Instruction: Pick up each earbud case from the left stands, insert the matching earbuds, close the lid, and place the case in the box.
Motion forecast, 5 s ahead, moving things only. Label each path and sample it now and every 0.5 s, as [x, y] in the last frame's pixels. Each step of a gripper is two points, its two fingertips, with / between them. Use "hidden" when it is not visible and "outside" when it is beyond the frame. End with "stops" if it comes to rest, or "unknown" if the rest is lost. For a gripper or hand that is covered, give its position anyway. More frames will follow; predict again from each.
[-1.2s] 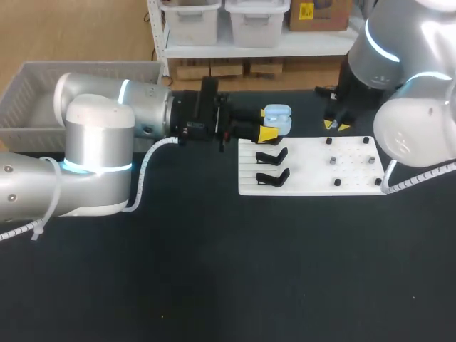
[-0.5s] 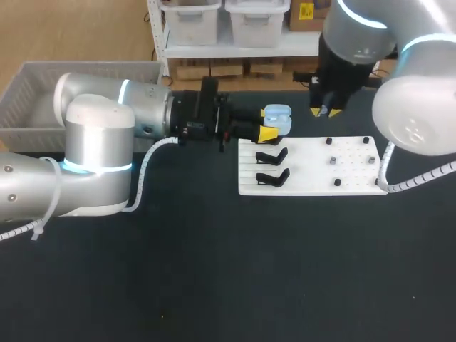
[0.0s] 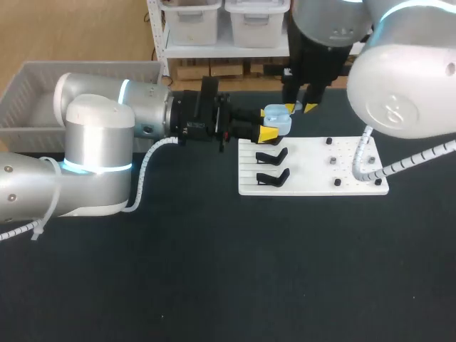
light blue earbud: [297, 107] [275, 111] [274, 112] [275, 112] [274, 113] [273, 114] [272, 118] [272, 118] [272, 118] hidden hidden
robot's right gripper: [293, 109]/[303, 109] [271, 113]/[280, 113] [270, 114]/[279, 114] [271, 115]/[280, 114] [270, 115]/[279, 114] [269, 117]/[277, 116] [263, 116]/[281, 114] [258, 89]/[304, 94] [281, 97]/[325, 107] [278, 108]/[323, 116] [277, 92]/[322, 102]

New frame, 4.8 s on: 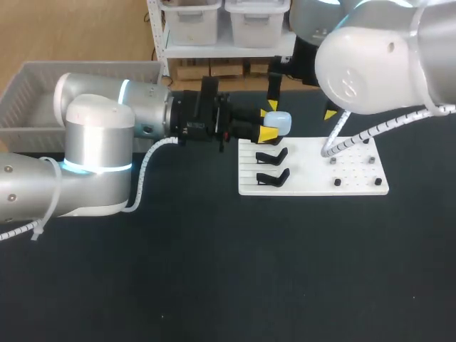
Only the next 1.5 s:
light blue earbud case: [277, 123] [263, 103] [209, 86] [127, 72]
robot's left gripper: [277, 122]/[277, 131] [270, 114]/[270, 122] [221, 72]/[223, 81] [120, 64]/[126, 71]
robot's right gripper: [279, 109]/[324, 117] [277, 82]/[324, 90] [287, 89]/[334, 98] [287, 89]/[333, 98]

